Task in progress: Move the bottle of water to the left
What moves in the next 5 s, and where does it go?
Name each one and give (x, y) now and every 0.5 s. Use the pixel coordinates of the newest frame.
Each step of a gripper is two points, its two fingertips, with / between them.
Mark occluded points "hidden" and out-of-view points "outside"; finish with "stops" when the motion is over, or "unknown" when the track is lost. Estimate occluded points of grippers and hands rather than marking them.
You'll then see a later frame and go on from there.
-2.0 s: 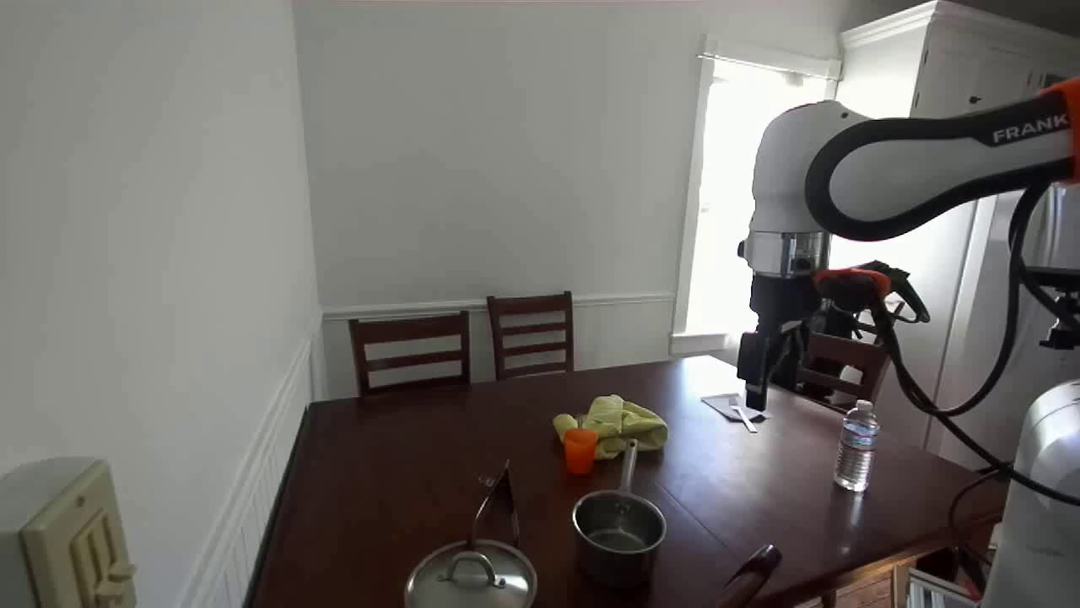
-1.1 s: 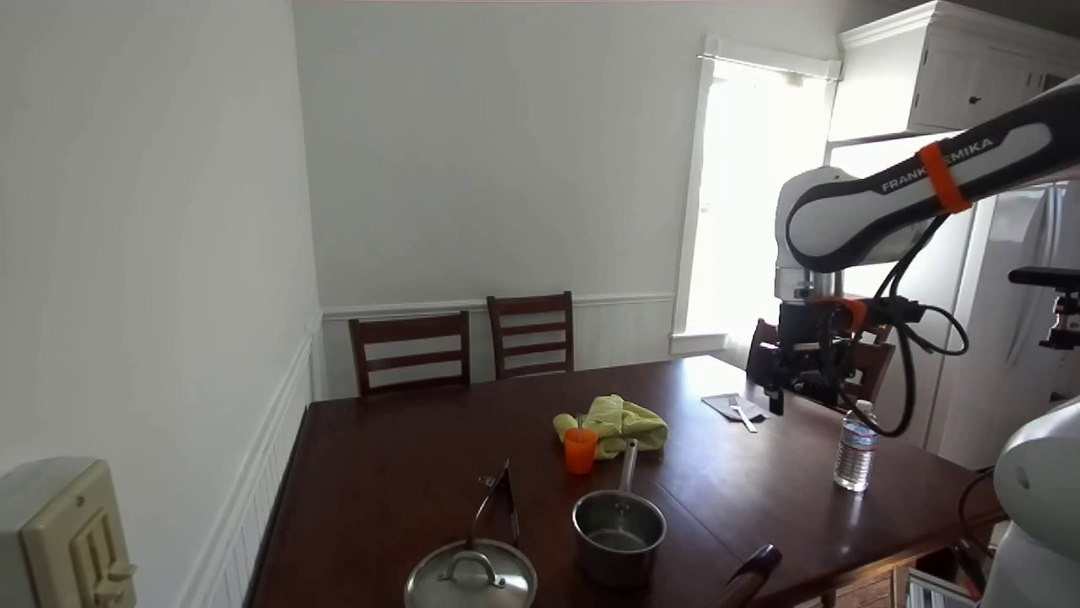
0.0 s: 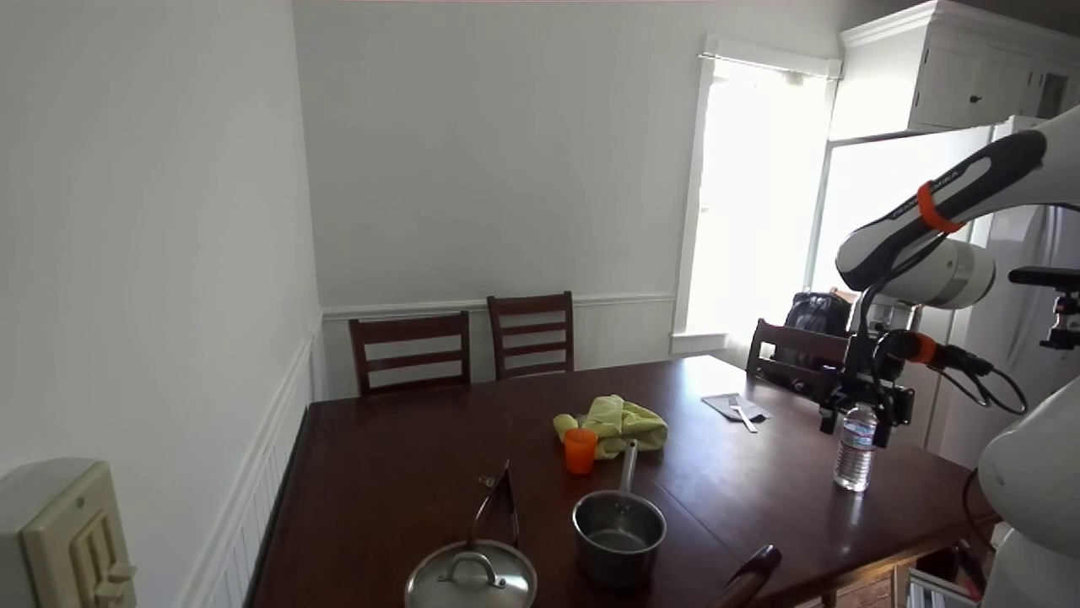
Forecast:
clear plastic water bottle: (856, 448) (856, 448) (856, 448) (856, 448) (856, 448) (856, 448) (856, 448) (855, 448) (855, 448) (854, 448) (834, 431)
gripper: (878, 445)/(829, 433) (878, 445)/(828, 434) (869, 421)/(820, 411) (890, 403)/(840, 394) (907, 408)/(856, 396) (889, 409)/(845, 394) (881, 406)/(859, 399) (874, 407)/(853, 399) (878, 410)/(845, 398) (869, 411)/(854, 405) (855, 391)/(839, 387)

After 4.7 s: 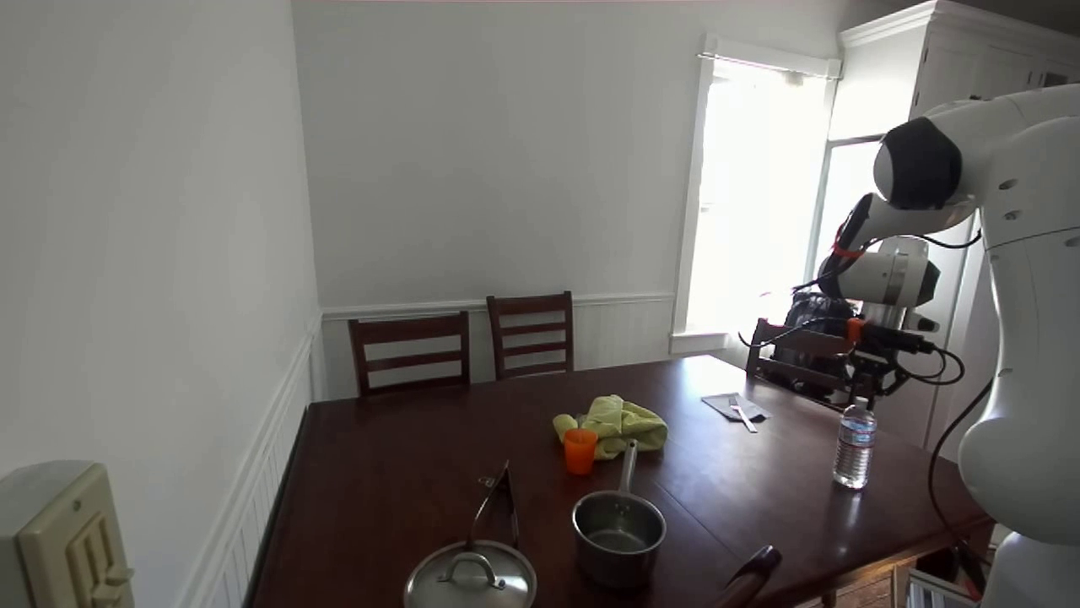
clear plastic water bottle: (854, 444) (816, 420) (784, 399) (776, 393) (714, 368) (626, 339) (577, 333) (534, 339) (481, 367) (388, 423) (356, 465)
gripper: (869, 408)/(853, 403) (833, 375)/(817, 372) (804, 358)/(787, 355) (806, 361)/(789, 358) (731, 327)/(717, 326) (624, 292)/(613, 293) (553, 282)/(542, 283) (561, 285)/(550, 287) (491, 319)/(481, 322) (390, 364)/(382, 370) (357, 415)/(355, 424)

